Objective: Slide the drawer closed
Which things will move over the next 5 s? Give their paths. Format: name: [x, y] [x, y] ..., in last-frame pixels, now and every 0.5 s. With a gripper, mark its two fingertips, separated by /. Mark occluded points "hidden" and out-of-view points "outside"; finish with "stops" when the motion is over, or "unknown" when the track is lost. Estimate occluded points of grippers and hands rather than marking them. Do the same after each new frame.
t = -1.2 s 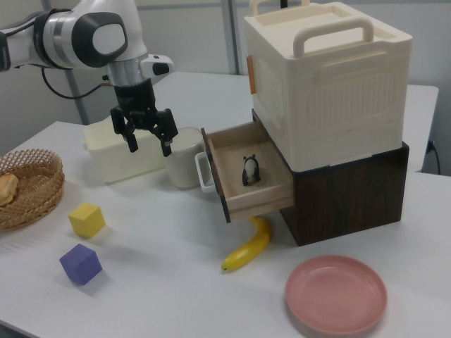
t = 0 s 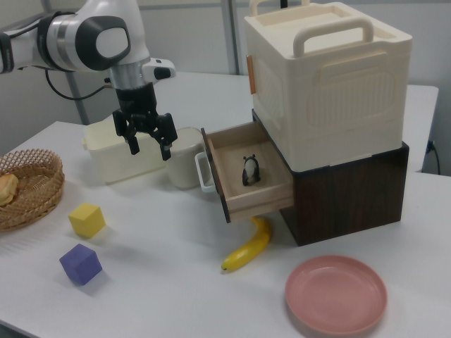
wooden drawer with white handle: [249, 171] [249, 171] [249, 171] [249, 171] [253, 170] [275, 165] [298, 159] [310, 156] stops
black two-finger gripper: [135, 153]/[167, 158] [145, 152]/[165, 160] [155, 152]/[162, 162] [171, 162]/[175, 169] [190, 172]/[194, 176] [217, 160]/[220, 164] [243, 148]/[246, 152] [233, 144]/[239, 148] [183, 148]/[196, 152] [145, 151]/[166, 156] [154, 149]/[185, 156]

